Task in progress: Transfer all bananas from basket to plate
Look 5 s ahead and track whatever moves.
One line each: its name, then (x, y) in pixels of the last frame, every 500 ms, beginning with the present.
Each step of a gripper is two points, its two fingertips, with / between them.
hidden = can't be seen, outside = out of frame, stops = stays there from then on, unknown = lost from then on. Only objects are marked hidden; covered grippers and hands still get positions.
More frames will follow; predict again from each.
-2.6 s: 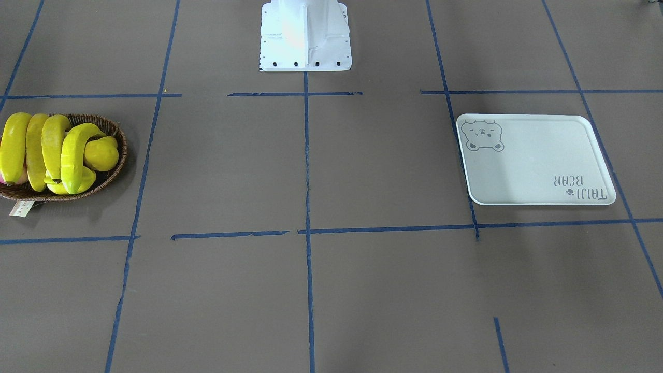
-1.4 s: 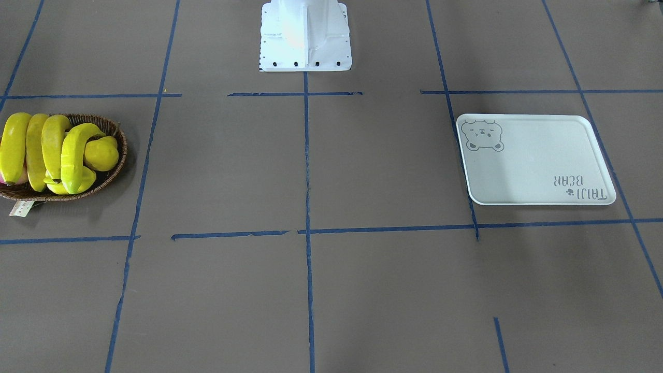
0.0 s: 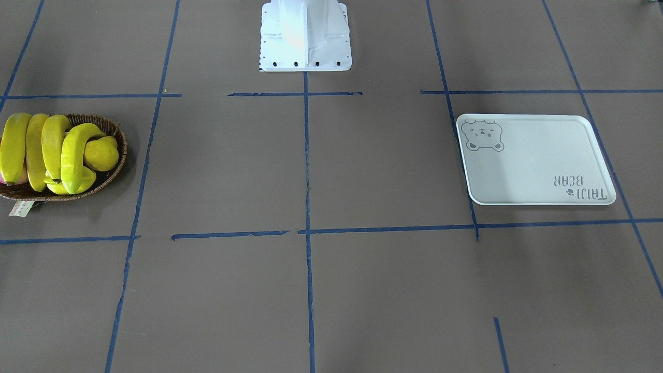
yellow banana: (13, 146) (13, 146) (13, 146) (13, 148) (13, 150) (11, 142) (6, 122) (10, 118) (59, 126) (174, 117) (284, 109)
robot's left gripper: outside outside outside outside outside outside outside outside outside/(652, 138) (577, 169)/(545, 167) (464, 170)/(439, 167)
robot's right gripper: outside outside (19, 124)/outside (26, 128)/outside (30, 129)/(2, 133) (29, 130)/(11, 133) (6, 126)/outside outside (98, 114)/(82, 121) (233, 107)/(217, 113) (298, 87)/(282, 95)

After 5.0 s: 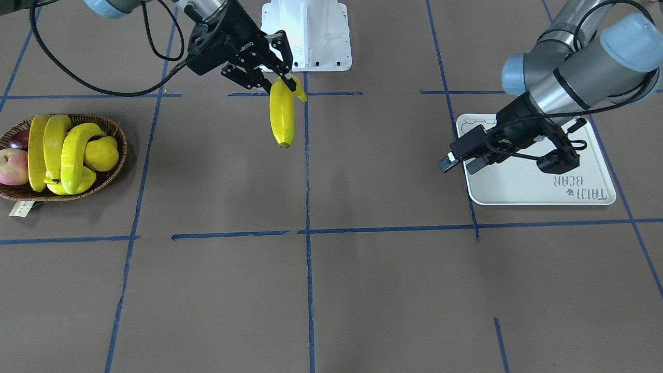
yellow banana: (283, 109) (297, 107) (311, 105) (325, 103) (331, 101) (354, 105) (465, 136) (532, 153) (551, 155) (571, 157) (582, 160)
robot's left gripper: (468, 171)/(443, 169) (401, 142)/(376, 138) (353, 113)/(325, 105) (330, 103)/(302, 94) (320, 104)/(309, 100) (339, 117)/(328, 114) (445, 158)/(436, 157) (568, 161)/(558, 162) (612, 166)/(601, 169) (600, 172)/(589, 174) (581, 169)/(567, 171)
robot's right gripper: (295, 88)/(279, 95) (323, 80)/(309, 89) (335, 75)/(320, 84) (336, 74)/(322, 84) (339, 68)/(316, 84) (339, 57)/(306, 79) (305, 64)/(270, 83) (284, 72)/(247, 87) stops

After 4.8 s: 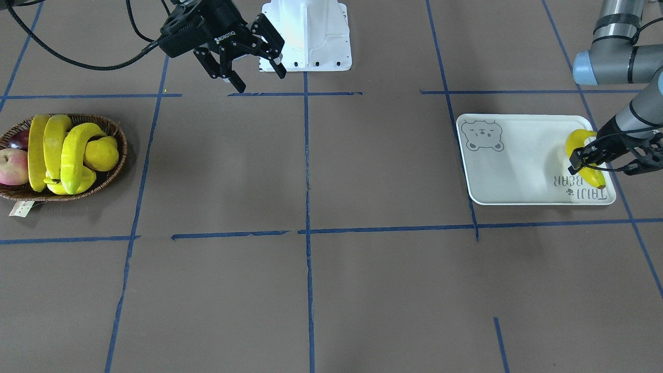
bright yellow curved banana: (75, 154) (75, 154) (75, 154) (75, 154) (75, 154) (75, 154) (75, 154) (75, 154) (75, 157) (76, 157) (110, 148)
robot's left gripper: (582, 170)/(570, 172) (588, 166)/(561, 169) (589, 157)/(559, 159) (594, 145)/(564, 147) (590, 146)/(560, 147) stops
robot's right gripper: (283, 76)/(246, 90) (280, 78)/(243, 91) (244, 92)/(206, 103) (173, 99)/(133, 109) (122, 105)/(80, 109) (111, 124)/(72, 123) (108, 131)/(70, 129) (106, 134)/(68, 131) (107, 137)/(76, 135) (100, 139)/(85, 138) (86, 127)/(72, 127)

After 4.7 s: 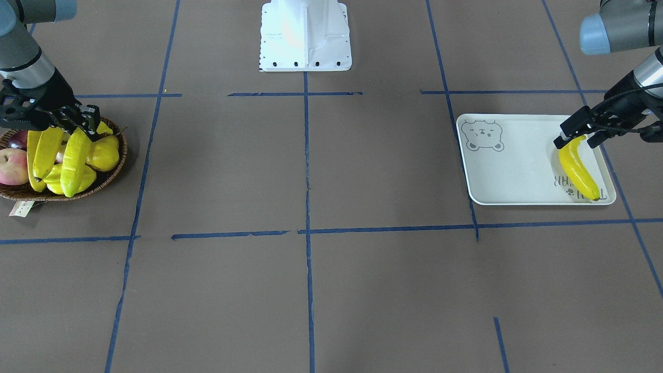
bright yellow curved banana: (77, 157) (129, 143) (181, 129) (231, 115) (267, 104) (298, 95) (301, 96) (320, 103) (357, 116) (402, 128) (479, 138)
robot's left gripper: (588, 145)/(556, 146) (586, 145)/(555, 145) (559, 153)/(529, 153) (462, 137)/(436, 133) (377, 113)/(349, 106) (334, 106)/(303, 98) (313, 109)/(282, 101) (300, 110)/(289, 107) (316, 120)/(305, 118) (401, 147)/(390, 149) (505, 160)/(494, 163)
robot's right gripper: (97, 138)/(82, 137) (87, 117)/(74, 118) (169, 102)/(156, 108) (245, 86)/(232, 94) (290, 70)/(278, 80) (305, 68)/(292, 78) (307, 69)/(295, 78) (310, 66)/(294, 77) (312, 51)/(280, 76) (293, 61)/(259, 85) (275, 76)/(242, 96)

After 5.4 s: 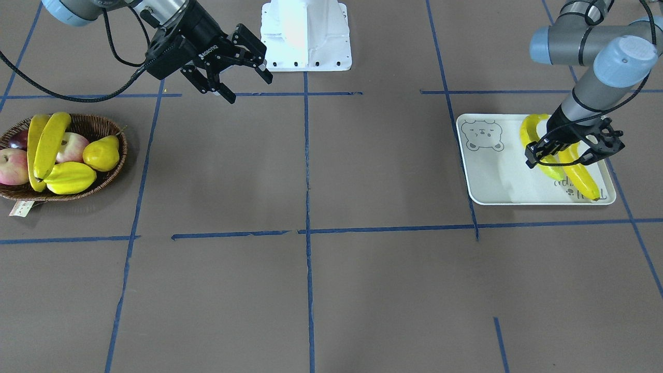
bright yellow curved banana: (540, 146) (547, 154) (553, 163) stops
yellow banana: (50, 143) (50, 143) (50, 143) (50, 143) (50, 143) (50, 143) (54, 144) (60, 144) (65, 136) (147, 119) (229, 103)
robot's left gripper: (538, 161)/(528, 165) (555, 167)/(544, 171) (565, 163)/(536, 172) (546, 141)/(512, 150) (525, 133)/(490, 144) (520, 132)/(485, 142) (517, 132)/(482, 142) (513, 132)/(478, 142) (507, 133)/(472, 142) (459, 134)/(424, 139) (393, 126)/(364, 123)
robot's right gripper: (271, 81)/(237, 100) (269, 83)/(235, 101) (254, 87)/(221, 103) (174, 105)/(141, 111) (101, 114)/(61, 117) (82, 122)/(37, 122) (84, 130)/(44, 130) (70, 132)/(52, 133) (78, 122)/(60, 124) (159, 107)/(144, 113) (244, 81)/(229, 90)

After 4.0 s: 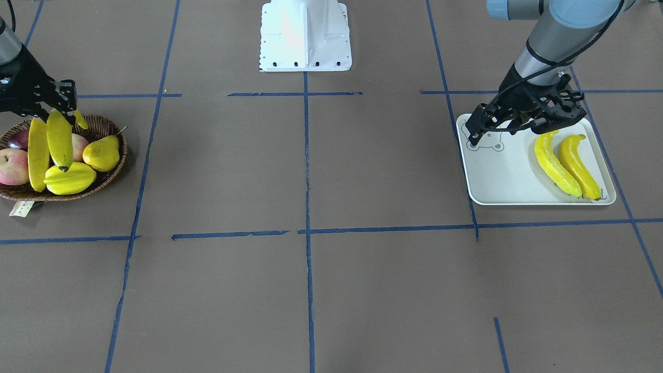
yellow banana: (61, 137) (143, 120) (225, 104) (282, 91) (307, 85) (315, 84) (317, 85) (319, 86) (367, 98) (442, 118) (500, 136)
robot's left gripper: (508, 132)/(473, 142) (462, 133)/(427, 139) (395, 127)/(367, 125) (357, 113)/(329, 108) (328, 103)/(299, 95) (320, 95)/(291, 87) (311, 95)/(300, 92) (313, 96)/(303, 94) (354, 127)/(344, 128) (453, 150)/(442, 154) (506, 152)/(496, 157)
robot's right gripper: (75, 122)/(57, 125) (154, 108)/(139, 115) (240, 82)/(225, 90) (304, 68)/(290, 77) (319, 62)/(306, 71) (320, 61)/(307, 70) (319, 63)/(306, 72) (324, 54)/(294, 73) (321, 48)/(288, 69) (294, 66)/(261, 85) (237, 108)/(201, 119)

